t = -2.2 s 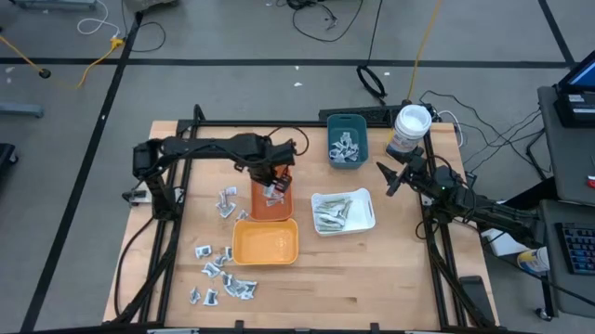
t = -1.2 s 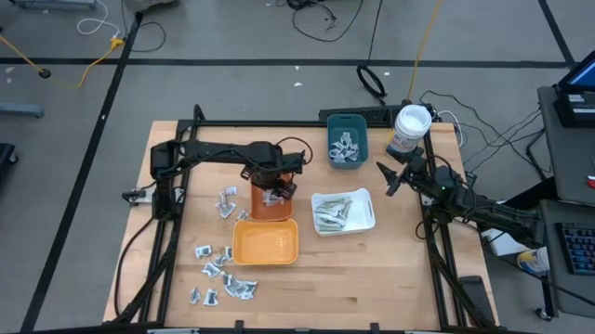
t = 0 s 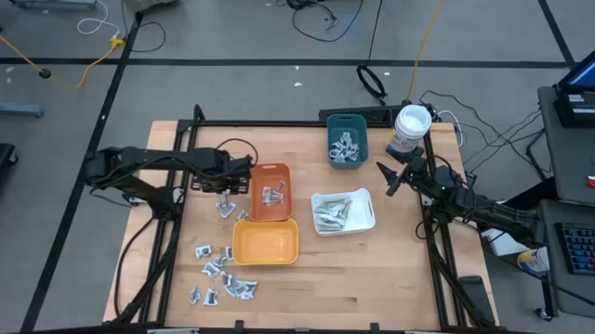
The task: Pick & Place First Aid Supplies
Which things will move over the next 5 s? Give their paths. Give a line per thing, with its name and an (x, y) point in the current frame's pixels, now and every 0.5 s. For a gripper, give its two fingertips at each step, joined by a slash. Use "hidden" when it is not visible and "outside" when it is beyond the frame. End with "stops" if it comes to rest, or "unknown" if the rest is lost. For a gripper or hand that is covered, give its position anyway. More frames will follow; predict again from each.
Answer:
small white sachet: (223, 199) (223, 199) (223, 199) (223, 201) (221, 200) (227, 198) (244, 196) (261, 194) (271, 193) stops
robot's left gripper: (217, 190)/(231, 191) (211, 195)/(225, 196) (215, 198)/(227, 199) (221, 204)/(221, 205) (222, 201)/(222, 201) (231, 196)/(231, 196) (260, 186)/(260, 186) (261, 182)/(261, 182) (264, 184)/(267, 193) (258, 176)/(262, 193) (233, 177)/(235, 195)

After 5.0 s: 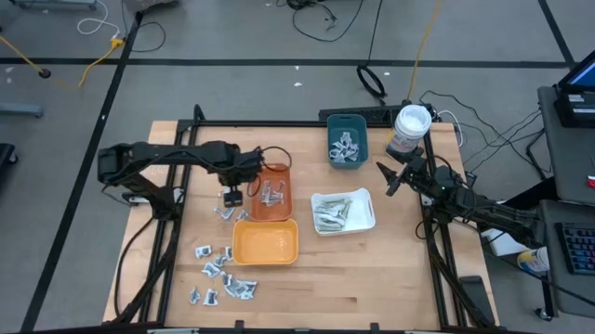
small white sachet: (228, 192) (228, 192) (228, 192) (228, 192) (228, 191) (225, 189) (234, 188) (254, 186) (269, 189) (274, 194) (274, 195)
robot's left gripper: (233, 177)/(235, 195) (217, 183)/(221, 199) (213, 187)/(218, 200) (224, 187)/(227, 198) (228, 194)/(229, 195) (224, 191)/(224, 191) (233, 191)/(233, 191) (258, 186)/(258, 186) (267, 189)/(267, 189) (273, 191)/(274, 193) (267, 178)/(278, 187)

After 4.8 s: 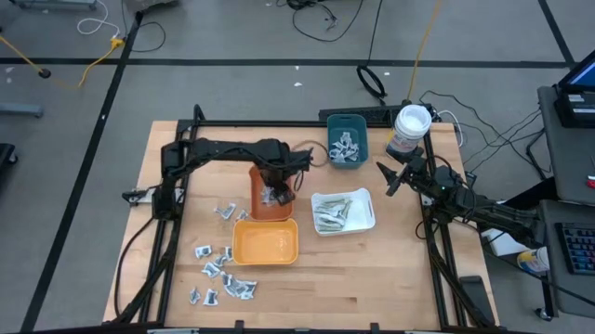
small white sachet: (229, 212) (229, 212) (229, 212) (229, 211) (229, 211) (230, 211) (228, 208) (245, 195) (262, 196) (268, 198) (269, 200)
robot's left gripper: (271, 184)/(276, 193) (259, 180)/(274, 188) (228, 191)/(242, 199) (217, 202)/(230, 210) (224, 205)/(233, 211) (229, 210)/(230, 210) (225, 209)/(225, 209) (244, 194)/(244, 194) (263, 193)/(263, 193) (265, 193)/(269, 198) (257, 180)/(271, 186)

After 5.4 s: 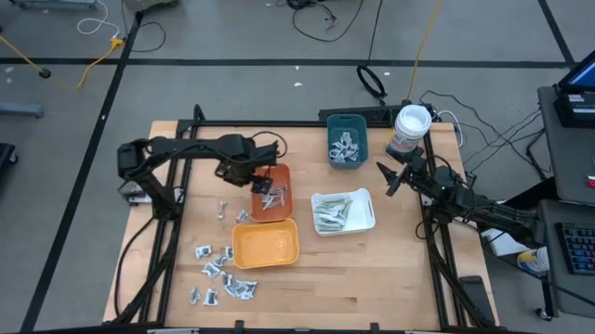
small white sachet: (221, 210) (221, 210) (221, 210) (221, 210) (221, 207) (227, 199) (250, 191) (264, 189) (270, 193) stops
robot's left gripper: (238, 186)/(253, 191) (216, 193)/(233, 197) (212, 202)/(228, 205) (218, 206)/(226, 208) (222, 207)/(222, 207) (224, 199)/(224, 199) (253, 186)/(253, 186) (265, 187)/(265, 187) (266, 187)/(271, 192) (260, 182)/(275, 192) (239, 193)/(254, 200)

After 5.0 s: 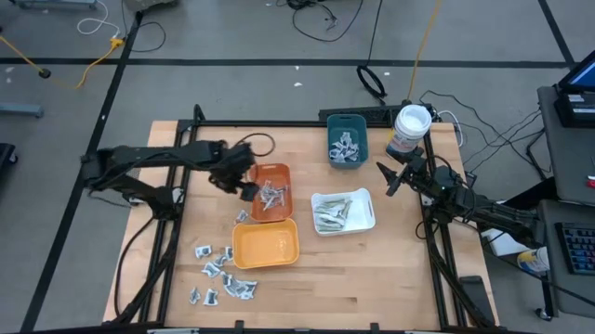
small white sachet: (242, 216) (242, 216) (242, 216) (242, 216) (239, 216) (237, 211) (244, 200) (257, 189) (279, 186) stops
robot's left gripper: (239, 193)/(254, 200) (220, 209)/(237, 213) (230, 216)/(248, 216) (229, 223)/(247, 220) (230, 222)/(238, 221) (234, 218)/(234, 218) (226, 208)/(227, 208) (254, 192)/(254, 192) (273, 192)/(273, 192) (269, 191)/(276, 190) (266, 188)/(276, 199)

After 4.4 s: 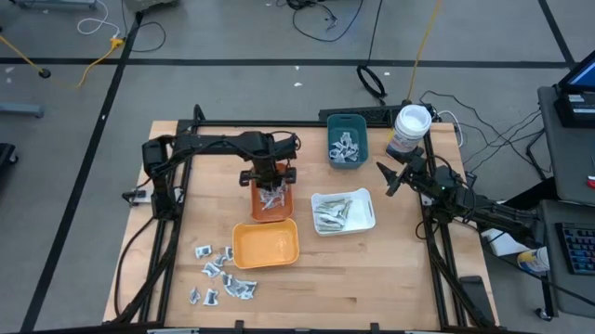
robot's left gripper: (270, 191)/(274, 190) (264, 189)/(277, 197) (246, 195)/(253, 210) (217, 218)/(222, 234) (205, 230)/(209, 248) (206, 245)/(210, 262) (206, 250)/(208, 259) (207, 255)/(207, 255) (203, 253)/(203, 253) (209, 246)/(209, 246) (245, 247)/(245, 247)

